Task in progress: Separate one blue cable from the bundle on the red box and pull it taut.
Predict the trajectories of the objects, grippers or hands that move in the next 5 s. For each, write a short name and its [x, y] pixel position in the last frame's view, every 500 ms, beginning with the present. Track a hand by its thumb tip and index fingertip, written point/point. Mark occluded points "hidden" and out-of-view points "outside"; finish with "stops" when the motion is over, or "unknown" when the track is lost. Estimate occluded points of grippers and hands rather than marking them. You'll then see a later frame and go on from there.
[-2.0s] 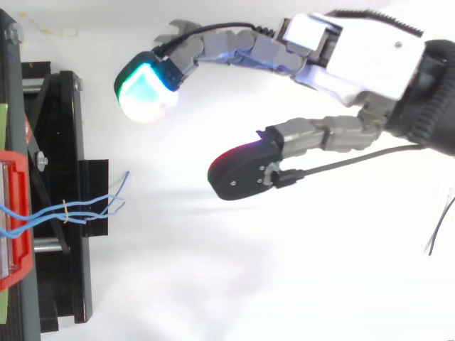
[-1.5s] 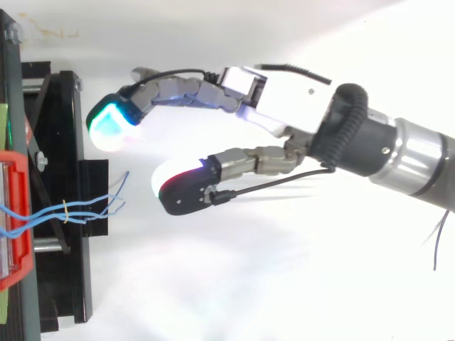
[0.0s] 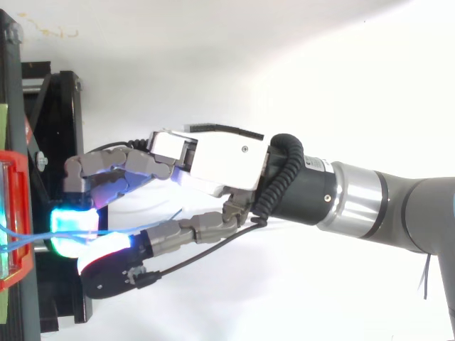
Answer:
blue cable: [91, 232] [81, 238] [96, 240] [96, 249] [106, 253] [117, 252] [112, 251] [108, 250] [101, 250] stops
blue cable bundle with yellow tie: [73, 237] [71, 243] [74, 242] [75, 248] [75, 253] [77, 254] stops
robot hand with glowing fingertips: [82, 274]/[71, 251] [100, 279]/[89, 257] [99, 271]/[96, 262] [109, 291]/[99, 273] [118, 302]/[101, 275] [108, 299]/[105, 274] [107, 301]/[105, 274] [106, 303]/[106, 274] [104, 301]/[109, 275] [114, 308]/[111, 276] [116, 313]/[109, 276]

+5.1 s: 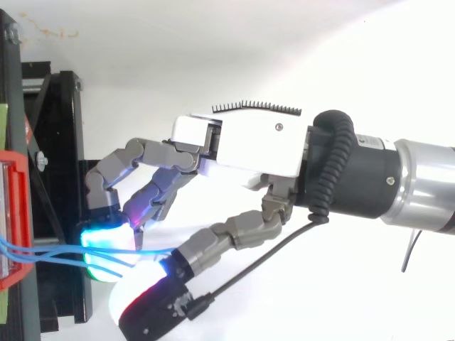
blue cable: [100, 250] [103, 249] [109, 248] [103, 243] [103, 241] [103, 239] [101, 236] [103, 238] [105, 236] [109, 232] [112, 232]
blue cable bundle with yellow tie: [77, 256] [77, 256] [77, 256] [77, 252] [76, 250] [76, 247] [77, 246] stops
robot hand with glowing fingertips: [115, 313]/[108, 276] [105, 300]/[107, 275] [113, 304]/[111, 274] [118, 302]/[112, 270] [111, 291]/[114, 266] [109, 284]/[116, 262] [124, 293]/[114, 262] [117, 284]/[113, 263] [116, 281]/[115, 260] [117, 276]/[118, 257] [117, 268]/[124, 255]

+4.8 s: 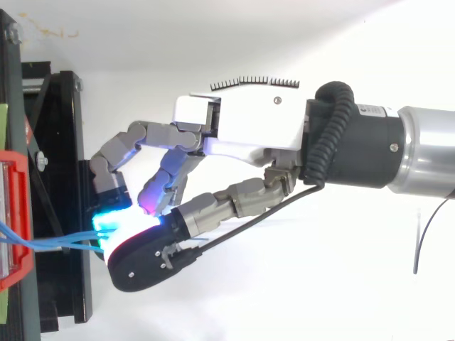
blue cable: [105, 232] [123, 232] [126, 230] [114, 229] [113, 229] [112, 229] [113, 230] [113, 224] [112, 212] [108, 196] [107, 192]
blue cable bundle with yellow tie: [77, 243] [80, 247] [80, 253] [61, 247] [55, 239] [58, 239] [58, 237] [61, 236] [64, 235] stops
robot hand with glowing fingertips: [107, 261]/[120, 254] [130, 278]/[131, 257] [141, 284]/[137, 257] [136, 277]/[137, 255] [126, 262]/[135, 254] [120, 256]/[134, 253] [124, 261]/[137, 255] [141, 245]/[152, 240] [167, 216]/[174, 213] [179, 186]/[185, 183] [178, 179]/[185, 177]

